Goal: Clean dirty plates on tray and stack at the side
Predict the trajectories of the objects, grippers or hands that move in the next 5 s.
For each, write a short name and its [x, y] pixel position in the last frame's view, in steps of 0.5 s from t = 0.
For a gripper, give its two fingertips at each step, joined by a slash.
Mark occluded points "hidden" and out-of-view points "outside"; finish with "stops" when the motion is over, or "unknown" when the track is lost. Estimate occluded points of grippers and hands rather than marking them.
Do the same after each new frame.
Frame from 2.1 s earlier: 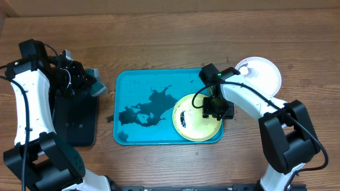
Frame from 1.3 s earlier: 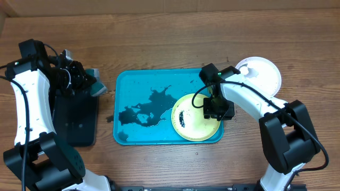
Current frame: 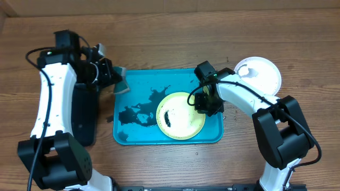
yellow plate: [181, 116] [172, 106] [164, 105] [163, 105] [163, 108] [161, 109] [161, 110] [161, 110] [159, 110] [159, 109] [160, 111]
green sponge: [120, 80] [145, 89] [166, 97] [164, 99] [167, 107] [154, 106] [150, 101] [160, 109] [150, 108] [148, 105] [158, 110]
robot's left gripper: [119, 79]/[120, 79] [145, 86]/[145, 86] [165, 95]/[165, 95] [163, 97]/[163, 97] [165, 105]/[165, 105] [144, 106]/[144, 106] [147, 93]/[148, 93] [161, 111]/[161, 111] [138, 106]/[138, 106] [149, 100]/[149, 100] [157, 109]/[157, 109]
robot's right gripper: [200, 113]/[204, 113] [194, 108]/[194, 108] [187, 109]/[187, 109] [186, 110]/[186, 110] [186, 110]/[186, 110] stops

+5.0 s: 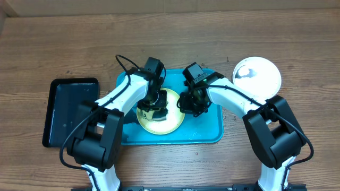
yellow plate: [160, 111] [161, 110] [160, 105] [160, 96] [159, 88] [156, 84] [152, 83] [149, 82] [154, 89] [206, 54] [235, 66]
green sponge: [158, 110] [148, 102] [130, 101] [108, 104] [85, 107] [75, 111] [71, 115] [68, 120] stops
robot's left gripper: [157, 109]/[157, 109] [133, 107]/[133, 107] [128, 87]/[128, 87] [87, 97]/[87, 97] [77, 102]/[77, 102] [68, 114]/[73, 110] [65, 118]/[76, 107] [67, 113]/[83, 93] stops
robot's right gripper: [184, 112]/[184, 112] [182, 113]/[182, 113] [187, 104]/[187, 104] [197, 79]/[197, 79] [180, 76]/[180, 76] [172, 77]/[172, 77] [170, 81]/[170, 81] [168, 76]/[168, 76] [170, 80]/[170, 80] [233, 56]/[233, 56] [294, 77]/[294, 77]

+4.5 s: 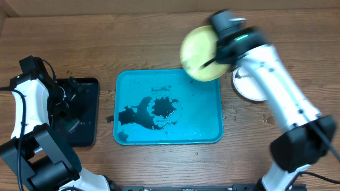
yellow plate: [206, 54] [235, 66] [258, 76] stops
robot's right gripper: [233, 56]/[233, 56] [294, 77]/[294, 77] [274, 86]/[280, 92] [269, 92]/[279, 101] [262, 110]/[287, 127] [267, 101]/[293, 117] [253, 87]/[275, 93] [233, 108]/[258, 97] [235, 112]/[261, 100] [238, 112]/[265, 101] [243, 108]/[271, 101]

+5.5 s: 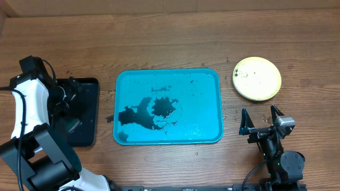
robot's left gripper: [67, 113]/[83, 92] [67, 113]/[83, 92] [67, 113]/[83, 92] [67, 113]/[84, 93] [76, 83]/[100, 69] [100, 99]/[126, 97] [101, 104]/[128, 105] [102, 111]/[128, 112] [98, 113]/[125, 113] [96, 112]/[124, 112] [95, 112]/[123, 112]

